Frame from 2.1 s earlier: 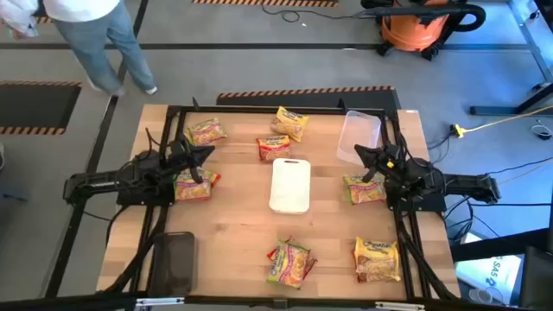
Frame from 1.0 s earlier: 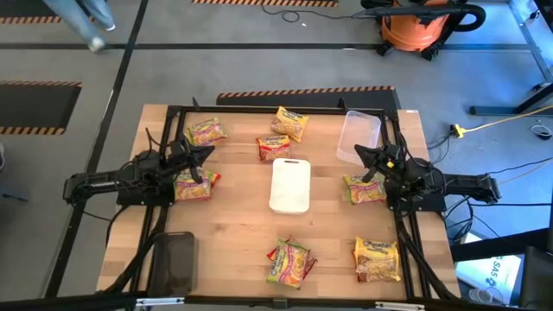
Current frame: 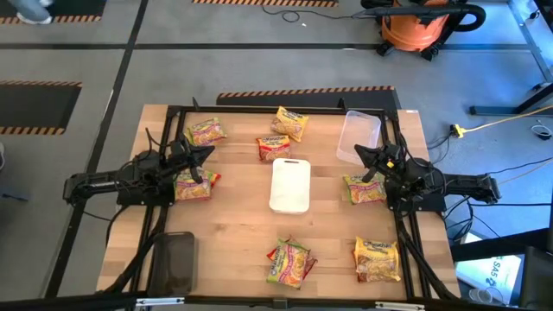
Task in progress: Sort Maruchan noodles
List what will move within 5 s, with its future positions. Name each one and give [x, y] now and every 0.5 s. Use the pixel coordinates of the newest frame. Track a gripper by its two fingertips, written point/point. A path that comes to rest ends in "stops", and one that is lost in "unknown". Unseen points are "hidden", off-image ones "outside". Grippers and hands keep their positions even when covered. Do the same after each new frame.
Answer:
green and pink noodle packet: [365, 189] [365, 189] [365, 189] [365, 189] [365, 189] [367, 189] [369, 188] [369, 183] [355, 173] [331, 164] [312, 157]
robot's left gripper: [215, 147]/[215, 147] [211, 145]/[211, 145] [220, 150]/[220, 150] [251, 154]/[251, 154] [263, 156]/[263, 156] [264, 161]/[264, 161] [264, 160]/[264, 160] [264, 160]/[264, 160] [264, 159]/[264, 160] [264, 150]/[266, 156] [267, 147]/[271, 154]
robot's right gripper: [354, 147]/[355, 147] [354, 148]/[354, 148] [346, 164]/[346, 164] [348, 178]/[348, 178] [347, 182]/[349, 178] [342, 188]/[353, 173] [348, 188]/[354, 180] [349, 182]/[350, 181] [336, 168]/[337, 167] [311, 151]/[312, 150] [303, 142]/[304, 140]

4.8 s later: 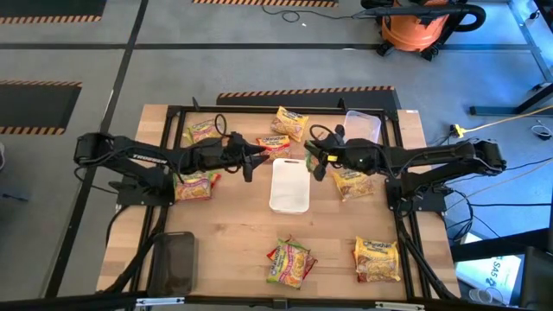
green and pink noodle packet: [316, 158] [305, 154] [299, 152] [298, 150] [298, 148] [301, 151] [301, 174] [301, 180] [297, 177] [292, 173] [290, 170]
robot's left gripper: [267, 149]/[270, 156] [275, 153]/[278, 161] [293, 152]/[299, 163] [297, 148]/[303, 157] [298, 146]/[302, 152] [295, 151]/[297, 155] [293, 178]/[293, 184] [292, 181]/[292, 187] [291, 180]/[291, 186] [282, 174]/[283, 185] [262, 190]/[263, 200]
robot's right gripper: [304, 144]/[305, 143] [296, 140]/[297, 139] [292, 139]/[293, 138] [291, 139]/[292, 138] [290, 140]/[290, 139] [307, 156]/[312, 143] [322, 181]/[321, 166] [302, 185]/[301, 169] [298, 190]/[297, 178] [298, 181]/[298, 176] [296, 166]/[296, 161]

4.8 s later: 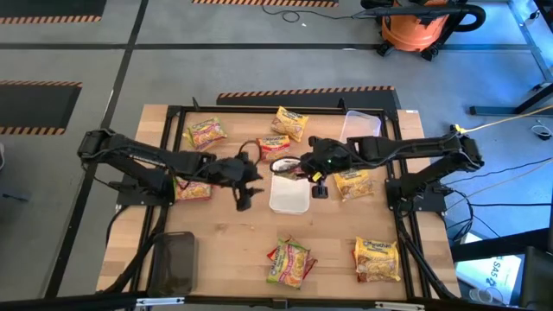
green and pink noodle packet: [289, 263] [289, 263] [289, 263] [289, 263] [289, 263] [289, 263] [289, 263] [289, 263] [289, 263] [292, 265] [299, 268]
robot's left gripper: [263, 181]/[264, 192] [263, 187]/[264, 197] [262, 186]/[263, 197] [262, 186]/[263, 197] [262, 186]/[263, 197] [264, 183]/[265, 193] [269, 200]/[268, 210] [272, 229]/[272, 239] [269, 246]/[270, 255] [268, 249]/[269, 257] [286, 261]/[287, 270]
robot's right gripper: [298, 173]/[298, 168] [292, 170]/[293, 165] [291, 174]/[292, 169] [291, 176]/[293, 170] [293, 169]/[296, 157] [307, 173]/[309, 161] [316, 211]/[315, 198] [316, 241]/[314, 228] [316, 260]/[316, 248] [309, 266]/[310, 256] [304, 263]/[308, 251]

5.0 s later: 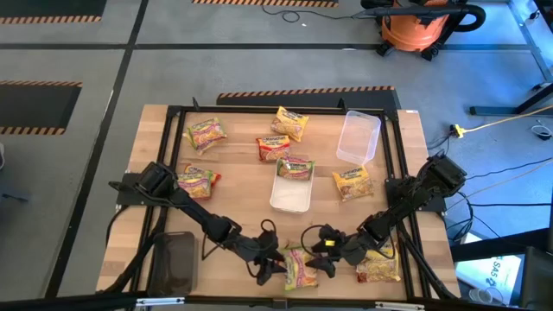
green and pink noodle packet: [299, 268] [302, 261] [305, 255] [307, 248] [305, 238] [302, 232] [302, 230] [292, 194] [288, 178] stops
robot's left gripper: [286, 261]/[287, 270] [294, 250]/[295, 259] [294, 242]/[295, 252] [293, 234]/[293, 247] [297, 232]/[297, 246] [300, 230]/[300, 240] [295, 226]/[295, 232] [286, 192]/[285, 198] [292, 172]/[291, 178] stops
robot's right gripper: [304, 263]/[308, 251] [301, 258]/[303, 246] [303, 255]/[304, 250] [310, 244]/[310, 237] [306, 236]/[307, 229] [302, 231]/[303, 224] [311, 250]/[310, 233] [328, 267]/[324, 248] stops

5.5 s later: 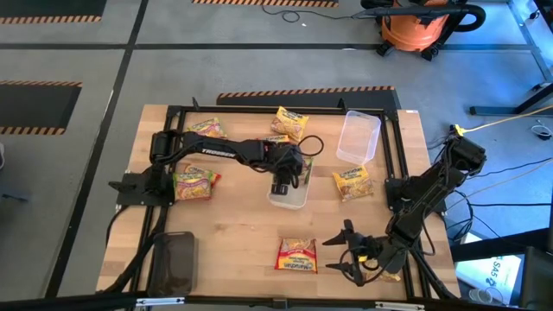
green and pink noodle packet: [206, 132] [206, 132] [206, 132] [206, 132] [206, 132] [206, 132] [206, 132] [206, 132] [210, 138] [221, 160] [235, 173]
robot's left gripper: [293, 168]/[292, 178] [303, 161]/[302, 171] [286, 157]/[287, 167] [246, 151]/[250, 159] [233, 137]/[239, 144] [214, 132]/[220, 138] [207, 134]/[213, 141] [211, 133]/[213, 136] [216, 137]/[216, 137] [231, 160]/[231, 160] [245, 177]/[246, 181]
robot's right gripper: [326, 265]/[324, 246] [325, 263]/[324, 244] [321, 236]/[324, 219] [322, 226]/[326, 209] [320, 211]/[326, 196] [324, 205]/[329, 191] [323, 205]/[328, 191] [323, 207]/[328, 193] stops

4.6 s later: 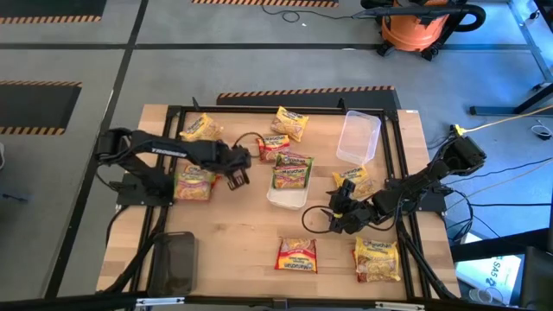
green and pink noodle packet: [225, 166] [238, 175] [240, 177] [240, 177] [242, 183] [244, 188] [244, 195] [248, 210] [264, 225] [280, 227] [281, 230]
robot's left gripper: [234, 167]/[234, 167] [245, 176]/[247, 182] [231, 157]/[237, 165] [233, 161]/[239, 166] [238, 172]/[243, 175] [244, 183]/[244, 184] [247, 183]/[247, 183] [246, 199]/[246, 199] [261, 216]/[261, 216] [275, 219]/[275, 219] [279, 223]/[279, 223]
robot's right gripper: [320, 209]/[325, 194] [321, 210]/[325, 196] [321, 213]/[325, 198] [321, 211]/[325, 196] [319, 212]/[323, 197] [319, 211]/[324, 196] [318, 214]/[322, 199] [311, 229]/[314, 214] [303, 243]/[304, 227] [292, 242]/[294, 226] [286, 235]/[290, 220]

